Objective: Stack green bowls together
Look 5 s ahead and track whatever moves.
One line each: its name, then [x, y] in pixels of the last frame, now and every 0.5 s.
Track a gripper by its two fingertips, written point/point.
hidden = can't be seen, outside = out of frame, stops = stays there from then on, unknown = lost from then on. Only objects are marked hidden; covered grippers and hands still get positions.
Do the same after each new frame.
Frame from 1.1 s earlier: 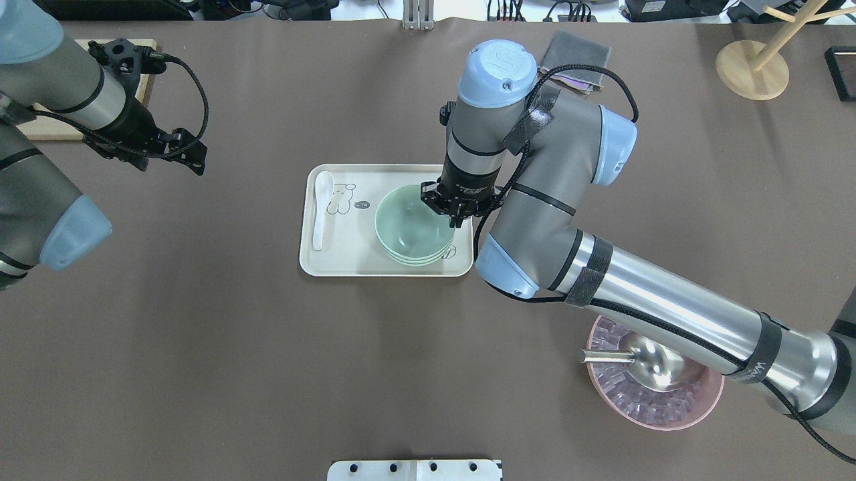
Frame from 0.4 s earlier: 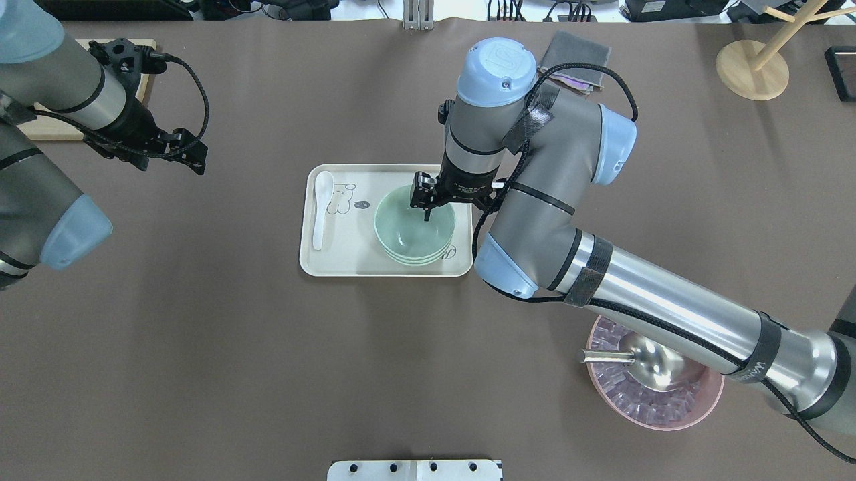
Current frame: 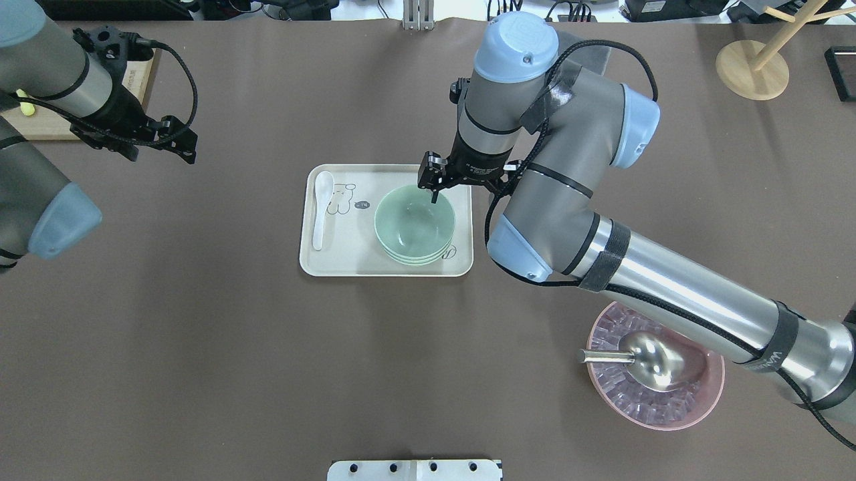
robot's left gripper: [137, 155]/[191, 158] [98, 127]/[154, 129] [1, 92]/[61, 100] outside outside outside outside outside outside outside outside
robot's right gripper: [438, 197]/[490, 201] [512, 166]/[567, 168] [655, 133]/[710, 129] [798, 115]/[852, 109] outside outside outside outside outside stops

